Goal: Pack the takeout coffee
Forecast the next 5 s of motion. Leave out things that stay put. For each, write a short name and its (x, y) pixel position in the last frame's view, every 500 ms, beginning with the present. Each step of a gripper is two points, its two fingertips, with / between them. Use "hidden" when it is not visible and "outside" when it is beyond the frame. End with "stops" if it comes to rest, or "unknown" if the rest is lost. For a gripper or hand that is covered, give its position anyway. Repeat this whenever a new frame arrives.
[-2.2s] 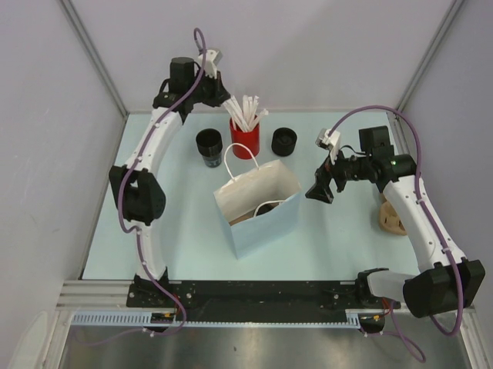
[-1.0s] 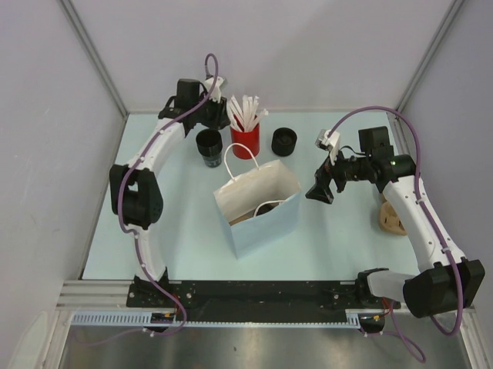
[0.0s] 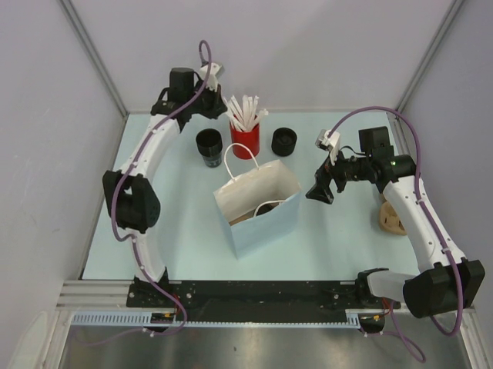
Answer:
white wrapped straw: (235, 122) (230, 91) (218, 81) (204, 93) (210, 128) (214, 144) (215, 143) (216, 158) (215, 175) (214, 180) (223, 186)
robot's left gripper: (227, 108)/(227, 108) (218, 79)/(218, 79) (199, 70)/(199, 70) (182, 87)/(182, 87) (182, 128)/(182, 128) (189, 157)/(189, 157) (182, 147)/(182, 147) (185, 157)/(185, 157) (186, 174)/(186, 174) (192, 171)/(192, 171) (206, 176)/(206, 176)

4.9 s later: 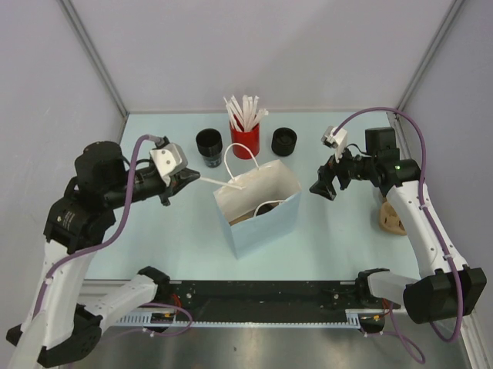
white wrapped straw: (220, 183) (231, 194) (240, 196) (249, 200) (251, 203) (253, 206) (247, 209) stops
robot's left gripper: (201, 174)/(201, 174) (222, 185)/(222, 185) (232, 186)/(232, 186) (242, 192)/(242, 192) (244, 193)/(244, 193) (244, 198)/(245, 200) (243, 187)/(246, 202) (233, 165)/(243, 192) (210, 152)/(228, 183) (184, 146)/(209, 169) (175, 150)/(200, 170)
robot's right gripper: (311, 189)/(323, 168) (310, 189)/(323, 169) (311, 189)/(324, 169) (311, 189)/(324, 169) (311, 189)/(324, 169) (311, 188)/(324, 169) (311, 189)/(325, 169) (311, 189)/(324, 169) (311, 189)/(324, 170) (311, 188)/(325, 169) (312, 176)/(329, 156)

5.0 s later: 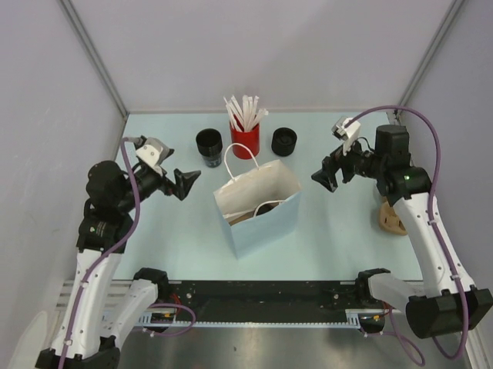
white wrapped straw: (244, 211) (244, 211) (244, 211) (245, 211) (247, 209) (249, 208) (249, 203) (249, 194) stops
light blue paper bag: (258, 208) (258, 208) (259, 208) (259, 208) (261, 206) (262, 205) (265, 200) (268, 194) stops
robot's left gripper: (175, 150)/(200, 170) (191, 159)/(210, 182) (210, 165)/(225, 188) (220, 168)/(231, 188) (228, 170)/(233, 179) (233, 177)/(233, 177) (241, 169)/(241, 169) (251, 159)/(251, 159) (252, 153)/(254, 157) (216, 133)/(235, 157) (169, 125)/(198, 146)
robot's right gripper: (312, 176)/(329, 156) (288, 178)/(302, 157) (285, 175)/(294, 164) (286, 171)/(290, 167) (291, 168)/(292, 167) (293, 166)/(294, 165) (297, 166)/(298, 165) (299, 166)/(300, 165) (301, 168)/(307, 162) (299, 171)/(320, 151) (320, 163)/(347, 140)

